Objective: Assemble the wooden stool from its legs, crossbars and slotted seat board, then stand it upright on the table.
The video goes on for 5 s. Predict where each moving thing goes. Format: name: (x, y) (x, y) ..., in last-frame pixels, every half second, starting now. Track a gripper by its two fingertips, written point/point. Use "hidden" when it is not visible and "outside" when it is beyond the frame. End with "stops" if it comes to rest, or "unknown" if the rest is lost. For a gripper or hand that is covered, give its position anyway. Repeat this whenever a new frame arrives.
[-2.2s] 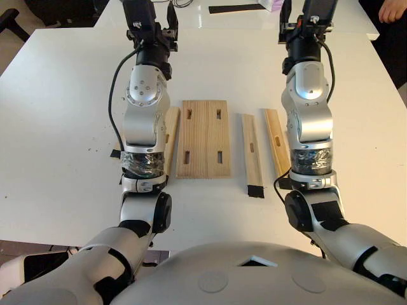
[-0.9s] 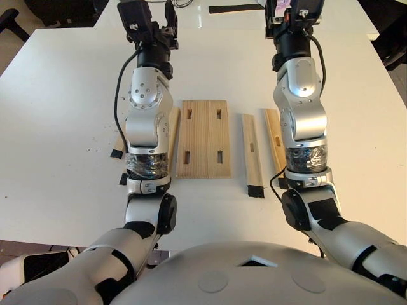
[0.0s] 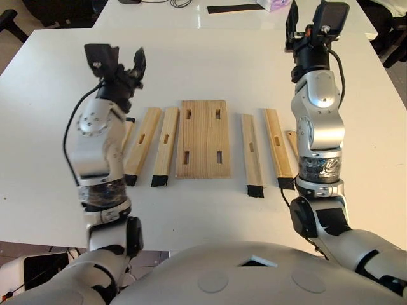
short wooden crossbar with two black ends: (125, 137) (125, 137) (125, 137) (126, 136) (127, 131) (116, 54) (153, 12) (228, 24) (237, 38) (241, 42) (259, 73)
left gripper: (114, 48)/(142, 47) (109, 112)/(129, 114) (112, 140)/(128, 144) (116, 143)/(129, 146) (119, 142)/(130, 143) (124, 56)/(142, 56) (159, 15)/(176, 19) (212, 39)/(220, 51) (217, 56)/(224, 71) (216, 63)/(223, 79) (196, 43)/(207, 51)
right gripper: (294, 0)/(323, 0) (315, 8)/(345, 9) (323, 15)/(352, 16) (321, 21)/(351, 23) (317, 29)/(346, 28) (279, 13)/(305, 12) (252, 0)/(271, 0) (245, 0)/(258, 0) (245, 0)/(257, 0) (250, 1)/(261, 0) (266, 46)/(272, 41)

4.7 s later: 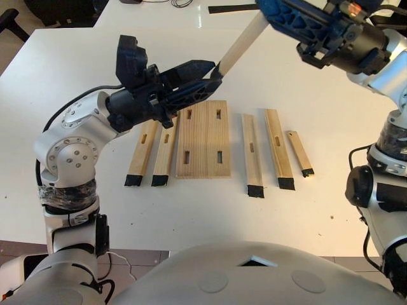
short wooden crossbar with two black ends: (243, 42) (270, 93) (284, 126) (286, 128) (289, 126) (291, 128) (286, 128) (290, 126) (300, 128) (306, 129) (304, 129)
yellowish slotted wooden leg: (279, 149) (279, 149) (279, 149) (281, 148) (284, 146) (284, 149) (286, 149) (288, 150) (293, 151) (296, 152) (297, 153)
short wooden crossbar with one black end: (300, 154) (300, 154) (300, 154) (300, 154) (300, 154) (300, 154) (301, 154) (304, 153) (309, 153) (312, 154) (313, 154)
left gripper: (215, 64)/(222, 81) (184, 29)/(197, 31) (157, 13)/(174, 7) (153, 20)/(169, 14) (155, 32)/(171, 25) (158, 39)/(173, 33) (155, 47)/(169, 41) (149, 42)/(163, 36) (146, 42)/(160, 36) (142, 44)/(157, 39) (141, 48)/(155, 43)
right gripper: (256, 1)/(266, 0) (272, 76)/(276, 69) (278, 125)/(279, 113) (280, 129)/(280, 117) (282, 127)/(283, 116) (284, 128)/(284, 117) (277, 126)/(277, 116) (280, 123)/(281, 112) (290, 123)/(293, 113) (296, 122)/(302, 113) (295, 120)/(301, 111)

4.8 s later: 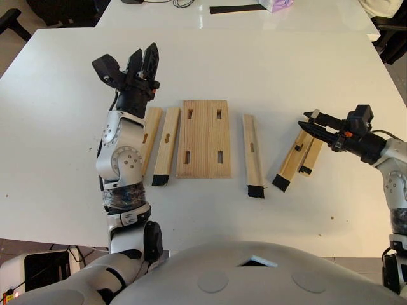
short wooden crossbar with two black ends: (307, 130) (300, 126) (294, 122) (290, 119) (297, 122) (314, 118) (314, 127) (312, 129) (309, 134) (306, 139) (303, 144)
yellowish slotted wooden leg: (296, 153) (298, 152) (300, 152) (301, 151) (301, 151) (301, 151) (301, 151) (301, 153) (298, 155) (294, 157) (290, 159)
left gripper: (141, 48)/(155, 43) (141, 49)/(155, 43) (142, 49)/(156, 43) (144, 48)/(158, 43) (147, 49)/(161, 44) (134, 62)/(147, 55) (134, 61)/(147, 54) (136, 58)/(150, 52) (139, 56)/(153, 50) (143, 54)/(157, 49) (146, 52)/(160, 48)
right gripper: (298, 122)/(303, 113) (292, 117)/(298, 109) (287, 112)/(293, 104) (283, 110)/(291, 102) (291, 114)/(299, 106) (307, 109)/(311, 100) (306, 120)/(310, 111) (304, 121)/(309, 112) (302, 126)/(307, 117) (299, 131)/(305, 122) (296, 136)/(304, 128)

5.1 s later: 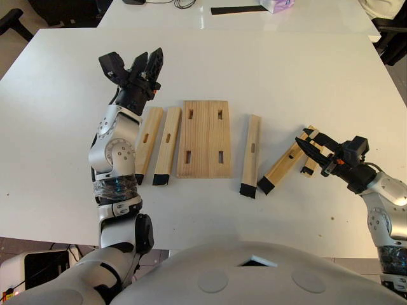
short wooden crossbar with two black ends: (302, 145) (302, 144) (301, 144) (301, 144) (301, 144) (301, 144) (302, 143) (303, 142) (303, 140) (300, 136) (297, 131)
yellowish slotted wooden leg: (289, 159) (289, 160) (289, 160) (289, 160) (289, 160) (289, 160) (290, 159) (290, 158) (290, 157) (289, 155) (287, 150)
left gripper: (147, 52)/(161, 48) (145, 54)/(159, 49) (141, 57)/(154, 52) (130, 64)/(143, 58) (127, 65)/(141, 59) (127, 66)/(141, 60) (123, 67)/(136, 61) (114, 69)/(126, 62) (106, 73)/(118, 65) (105, 84)/(116, 75) (104, 95)/(115, 86)
right gripper: (295, 137)/(303, 129) (292, 143)/(303, 133) (295, 142)/(307, 130) (300, 115)/(312, 96) (275, 107)/(286, 86) (273, 105)/(284, 82) (269, 116)/(279, 95) (266, 146)/(274, 126) (267, 171)/(272, 151) (280, 173)/(279, 152) (294, 172)/(293, 152)

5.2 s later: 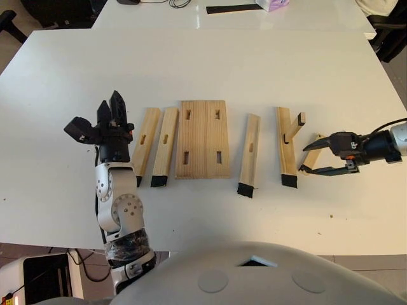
short wooden crossbar with two black ends: (295, 128) (295, 128) (297, 128) (305, 98) (312, 67) (317, 49) hidden hidden (298, 13) (286, 13) (274, 14)
yellowish slotted wooden leg: (287, 147) (287, 147) (287, 147) (289, 116) (290, 85) (287, 45) (272, 17) (254, 29) (235, 41) (227, 43) (220, 44)
left gripper: (104, 100)/(115, 90) (99, 109)/(110, 98) (104, 99)/(117, 90) (104, 98)/(117, 89) (104, 97)/(117, 88) (140, 58)/(155, 53) (196, 1)/(217, 4) (201, 4)/(227, 13) (207, 8)/(237, 23) (203, 5)/(231, 18) (200, 2)/(224, 13)
right gripper: (300, 169)/(303, 150) (281, 151)/(293, 138) (284, 158)/(301, 150) (284, 134)/(303, 128) (285, 110)/(304, 106) (279, 62)/(299, 60) (269, 25)/(287, 19) (267, 60)/(280, 42) (265, 95)/(272, 65) (262, 99)/(268, 68) (259, 103)/(263, 70)

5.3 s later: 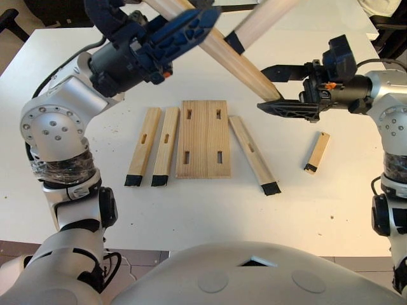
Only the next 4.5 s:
short wooden crossbar with two black ends: (267, 15) (201, 3) (198, 52) (204, 98) (200, 120) (202, 126) (205, 128) (206, 131) (209, 135) (210, 134)
yellowish slotted wooden leg: (215, 44) (185, 25) (164, 59) (156, 94) (154, 112) (157, 118) (161, 120) (164, 124) (167, 130) (168, 128)
left gripper: (198, 0)/(221, 10) (152, 0)/(173, 0) (158, 38)/(168, 48) (170, 76)/(172, 93) (170, 96)/(170, 115) (173, 103)/(173, 122) (177, 106)/(177, 125) (180, 112)/(180, 132) (183, 120)/(184, 140) (184, 118)/(184, 137)
right gripper: (257, 105)/(261, 71) (284, 71)/(290, 47) (299, 68)/(311, 49) (301, 79)/(315, 64) (302, 85)/(316, 70) (307, 81)/(322, 68) (306, 80)/(321, 67) (297, 85)/(311, 72) (287, 91)/(302, 81) (280, 95)/(295, 85)

